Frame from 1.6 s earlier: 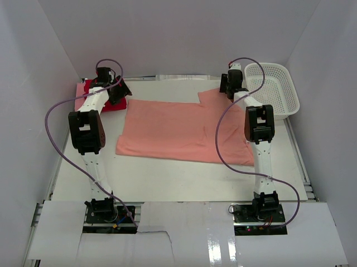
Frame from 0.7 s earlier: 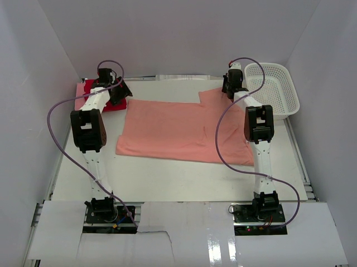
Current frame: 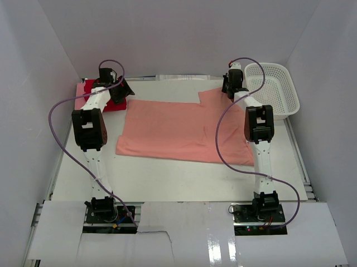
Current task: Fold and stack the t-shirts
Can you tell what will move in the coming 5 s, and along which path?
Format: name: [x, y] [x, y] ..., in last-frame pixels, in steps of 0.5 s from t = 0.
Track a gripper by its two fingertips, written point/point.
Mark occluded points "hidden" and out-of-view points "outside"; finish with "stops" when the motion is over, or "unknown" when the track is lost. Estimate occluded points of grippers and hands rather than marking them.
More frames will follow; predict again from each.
robot's left gripper: [125, 100]/[135, 93] [127, 105]/[136, 98] [127, 103]/[134, 98] [130, 101]/[131, 100] [131, 100]/[131, 100] [129, 97]/[129, 97] [129, 97]/[129, 97] [127, 99]/[127, 99] [124, 106]/[124, 106] [119, 105]/[119, 105] [120, 114]/[120, 114]
robot's right gripper: [226, 85]/[226, 85] [226, 85]/[227, 85] [226, 85]/[227, 85] [227, 85]/[227, 85] [227, 84]/[227, 84] [230, 70]/[231, 71] [229, 83]/[230, 83] [232, 80]/[232, 80] [236, 89]/[237, 89] [240, 101]/[241, 101] [243, 110]/[244, 110]

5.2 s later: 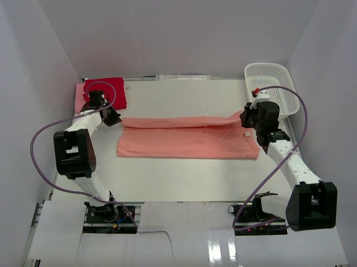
robot's left gripper: [121, 120]/[121, 120] [120, 122]/[120, 122] [121, 129]/[121, 129] [113, 135]/[123, 126] [120, 102]/[130, 94] [140, 115]/[149, 109] stops
robot's right gripper: [242, 115]/[242, 115] [239, 131]/[239, 131] [240, 138]/[241, 138] [233, 135]/[250, 135] [221, 119]/[234, 119] [212, 120]/[222, 120] [212, 125]/[219, 126] [215, 126]/[218, 126] [215, 132]/[216, 132] [208, 144]/[215, 144] [215, 130]/[222, 131]

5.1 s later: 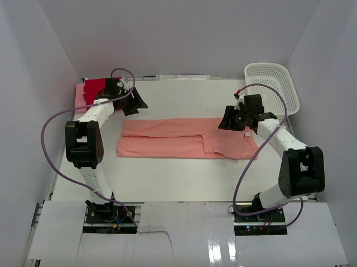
salmon pink t-shirt: [188, 139] [188, 139] [188, 137] [187, 134] [183, 135] [189, 138] [196, 142] [195, 144] [195, 144] [195, 144] [194, 140]
robot's left gripper: [139, 112]/[148, 107] [141, 123]/[150, 118] [141, 128]/[150, 123] [138, 143]/[147, 137] [152, 171]/[163, 164] [174, 186]/[186, 180] [197, 196]/[210, 191] [197, 186]/[210, 181] [175, 122]/[187, 119] [188, 124]/[198, 123] [189, 132]/[199, 131]
robot's right gripper: [219, 127]/[227, 127] [227, 133]/[234, 134] [227, 131]/[233, 132] [219, 112]/[225, 113] [206, 99]/[211, 101] [200, 93]/[204, 95] [193, 95]/[197, 96] [187, 93]/[190, 94] [195, 80]/[199, 80] [204, 136]/[209, 137] [202, 141]/[207, 143]

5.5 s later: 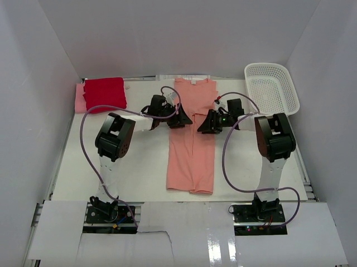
salmon pink t-shirt: [192, 136] [191, 133] [191, 133] [191, 133] [191, 133] [191, 133] [191, 133] [191, 133] [192, 133] [192, 129] [192, 122]
robot's left gripper: [184, 125]/[192, 122] [178, 122]/[186, 119] [169, 116]/[178, 115] [162, 169]/[173, 165] [164, 185]/[176, 180] [163, 186]/[174, 180] [164, 185]/[173, 181] [168, 184]/[168, 184] [168, 183]/[168, 183] [174, 168]/[174, 168] [171, 148]/[171, 148]
robot's right gripper: [198, 130]/[203, 132] [197, 127]/[202, 129] [202, 139]/[208, 139] [210, 182]/[217, 185] [207, 188]/[212, 190] [208, 185]/[211, 187] [209, 186]/[210, 186] [210, 187]/[210, 187] [210, 186]/[210, 186] [205, 175]/[206, 175] [207, 159]/[208, 159]

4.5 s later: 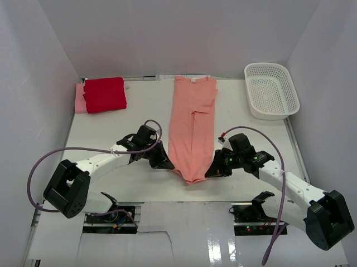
salmon pink t-shirt: [192, 129] [192, 121] [191, 115] [191, 113] [191, 112] stops
robot's left gripper: [174, 167]/[174, 167] [171, 145]/[171, 145] [174, 122]/[174, 122] [176, 116]/[177, 116] [177, 111]/[177, 111] [179, 107]/[179, 107] [172, 112]/[184, 106] [155, 90]/[169, 84] [156, 101]/[168, 96] [159, 101]/[170, 96] [162, 102]/[172, 97]
robot's right gripper: [205, 175]/[206, 175] [207, 157]/[208, 157] [208, 132]/[208, 132] [209, 121]/[209, 122] [208, 118]/[208, 118] [209, 113]/[209, 113] [206, 113]/[213, 115] [210, 105]/[219, 107] [208, 115]/[216, 117] [207, 116]/[215, 118] [206, 118]/[214, 119]

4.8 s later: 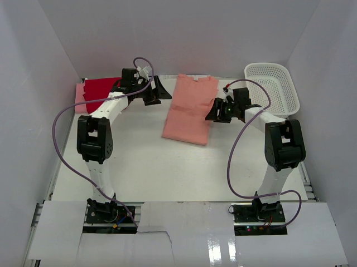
salmon pink t-shirt: [191, 110] [191, 110] [191, 110] [191, 110] [188, 115] [185, 128] [184, 135] stops
robot's left gripper: [161, 102]/[172, 97] [165, 104]/[174, 100] [172, 114]/[181, 110] [176, 120]/[185, 116] [174, 126]/[184, 123] [171, 145]/[182, 141] [168, 150]/[180, 145] [161, 122]/[175, 118] [151, 161]/[165, 155] [152, 169]/[166, 162] [152, 171]/[166, 164]
robot's right gripper: [206, 118]/[214, 120] [204, 118]/[212, 119] [205, 122]/[207, 122] [204, 121]/[207, 121] [203, 122]/[205, 123] [200, 141]/[203, 141] [201, 147]/[206, 147] [204, 131]/[217, 130] [207, 163]/[218, 164] [200, 169]/[208, 174] [200, 171]/[206, 174]

